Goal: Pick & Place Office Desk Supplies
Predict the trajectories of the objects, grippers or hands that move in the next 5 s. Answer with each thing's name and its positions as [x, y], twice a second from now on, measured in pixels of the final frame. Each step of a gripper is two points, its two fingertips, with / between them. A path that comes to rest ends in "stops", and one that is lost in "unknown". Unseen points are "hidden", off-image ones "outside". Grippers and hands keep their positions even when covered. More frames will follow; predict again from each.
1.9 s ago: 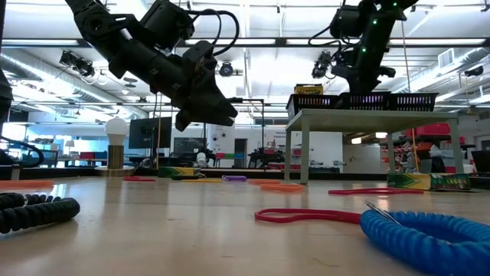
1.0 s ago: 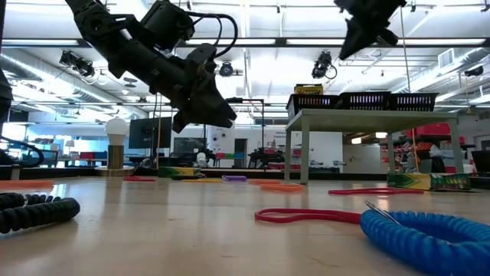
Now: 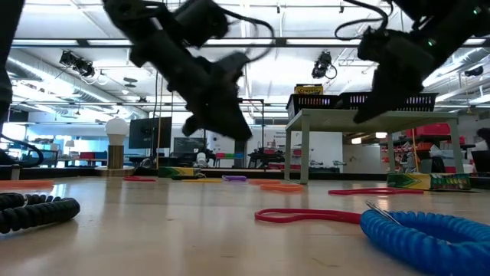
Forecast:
orange rubber band: [282, 187] [281, 187] [269, 182] [265, 164] [261, 146] [263, 144] [265, 141] [288, 118] [317, 91] [346, 64] hidden
robot's left gripper: [245, 141]/[248, 138] [264, 184]/[273, 182] [253, 177]/[253, 177] [238, 150]/[238, 150] [251, 138]/[251, 138] [255, 129]/[255, 129] [255, 129]/[256, 128] [256, 129]/[256, 128] [245, 129]/[249, 123] [243, 116]/[248, 107] [244, 115]/[248, 106]
robot's right gripper: [355, 123]/[355, 123] [356, 130]/[356, 130] [340, 111]/[340, 112] [299, 115]/[305, 125] [268, 124]/[276, 142] [269, 130]/[270, 132] [271, 132]/[273, 136] [272, 138]/[278, 148] [285, 116]/[285, 117] [337, 54]/[337, 54] [349, 88]/[350, 88]

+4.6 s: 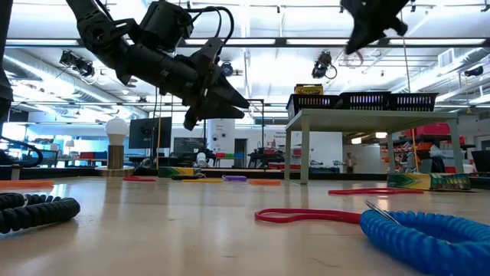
red rubber band: [139, 179] [139, 179] [139, 179] [139, 179] [139, 179] [139, 179] [139, 179] [139, 179] [138, 176] [137, 172] [177, 146]
robot's left gripper: [243, 116]/[248, 107] [244, 115]/[248, 106] [243, 116]/[248, 107] [244, 116]/[249, 105] [244, 116]/[249, 105] [213, 121]/[218, 114] [172, 156]/[178, 153] [124, 171]/[136, 170] [119, 176]/[131, 175] [127, 175]/[127, 175] [170, 140]/[170, 140]
robot's right gripper: [346, 54]/[346, 54] [348, 94]/[350, 94] [353, 100]/[364, 99] [350, 101]/[369, 103] [351, 92]/[370, 96] [349, 55]/[358, 61] [319, 41]/[319, 42] [321, 37]/[321, 37] stops

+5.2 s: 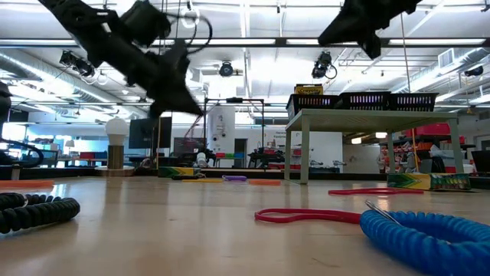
red rubber band: [193, 130] [228, 117] [255, 109] [267, 101] [273, 90] hidden hidden hidden hidden hidden hidden
robot's left gripper: [201, 116]/[201, 116] [240, 92]/[240, 91] [264, 87]/[264, 86] [268, 87]/[268, 85] [253, 101]/[258, 89] [251, 103]/[254, 97] [251, 103]/[254, 97] [250, 104]/[254, 98] [249, 106]/[253, 99] [247, 104]/[251, 97] [206, 117]/[211, 112]
robot's right gripper: [319, 42]/[319, 44] [285, 68]/[289, 74] [271, 93]/[271, 90] [268, 88]/[268, 88] [301, 61]/[301, 62] [351, 51]/[351, 51] [355, 93]/[356, 93] [349, 98]/[359, 98] [345, 82]/[362, 87] [336, 51]/[353, 57] [325, 41]/[326, 43]

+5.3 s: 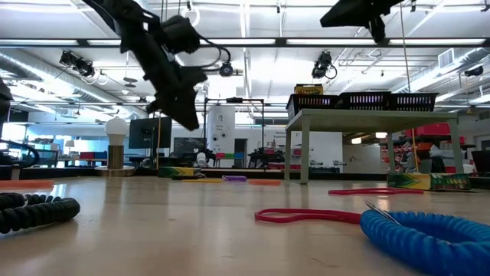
black coil wristband: [188, 177] [189, 173] [189, 169] [212, 135] [265, 81] [295, 55] [301, 54] [307, 45] [314, 35] [318, 31] [361, 15]
robot's left gripper: [193, 128]/[198, 126] [181, 162]/[191, 160] [178, 178]/[182, 177] [205, 129]/[206, 129] [266, 80]/[267, 79] [289, 58]/[289, 56] [283, 72]/[286, 65] [264, 52]/[266, 45] [269, 38]/[269, 38] [237, 57]/[237, 55] [229, 40]/[229, 40]
robot's right gripper: [321, 23]/[321, 25] [325, 4]/[325, 5] [324, 2]/[324, 3] [327, 20]/[327, 21] [315, 61]/[319, 74] [293, 46]/[297, 66] [296, 52]/[296, 55] [316, 40]/[317, 42] [313, 25]/[313, 27] [311, 23]/[312, 26] [355, 8]/[356, 9]

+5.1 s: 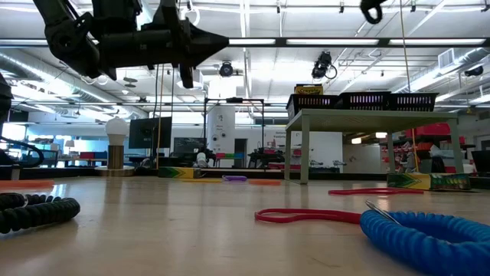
black coil wristband: [372, 11] [375, 52] [390, 84] hidden hidden hidden hidden hidden hidden hidden hidden
red rubber band: [325, 217] [325, 217] [325, 217] [325, 217] [325, 217] [325, 217] [325, 217] [325, 217] [325, 217] [325, 217] [344, 210]
robot's left gripper: [229, 42]/[229, 41] [230, 47]/[230, 46] [230, 48]/[230, 47] [229, 51]/[230, 50] [229, 52]/[229, 51] [234, 37]/[234, 36] [244, 58]/[244, 58] [236, 86]/[236, 86] [206, 65]/[206, 64] [203, 70]/[203, 69] [202, 81]/[202, 80]
robot's right gripper: [365, 8]/[366, 9] [368, 51]/[369, 51] [386, 83]/[387, 83] [389, 98]/[391, 98] [387, 96]/[396, 94] [362, 60]/[362, 61] [368, 70]/[369, 71] [374, 67]/[373, 68] [407, 84]/[407, 84] [470, 76]/[462, 87] [432, 235]/[417, 228]

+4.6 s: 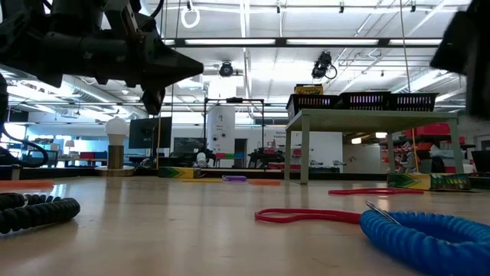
red rubber band: [325, 217] [349, 208] [373, 199] [383, 191] [393, 183] [415, 189] [447, 209] [447, 209] [447, 208] [440, 195] [411, 127]
robot's left gripper: [203, 70]/[203, 69] [202, 81]/[202, 80] [201, 83]/[201, 82] [201, 86]/[201, 85] [201, 89]/[201, 88] [201, 90]/[201, 89] [201, 90]/[201, 89] [200, 93]/[200, 92] [199, 95]/[199, 94] stops
robot's right gripper: outside/[473, 127] [417, 231]/[408, 226] [401, 182]/[401, 181] [422, 137]/[423, 137] [385, 131]/[385, 131] [407, 190]/[407, 190] [400, 188]/[427, 195] [394, 189]/[428, 195] [403, 208]/[435, 212] [413, 197]/[414, 198] [394, 73]/[394, 73]

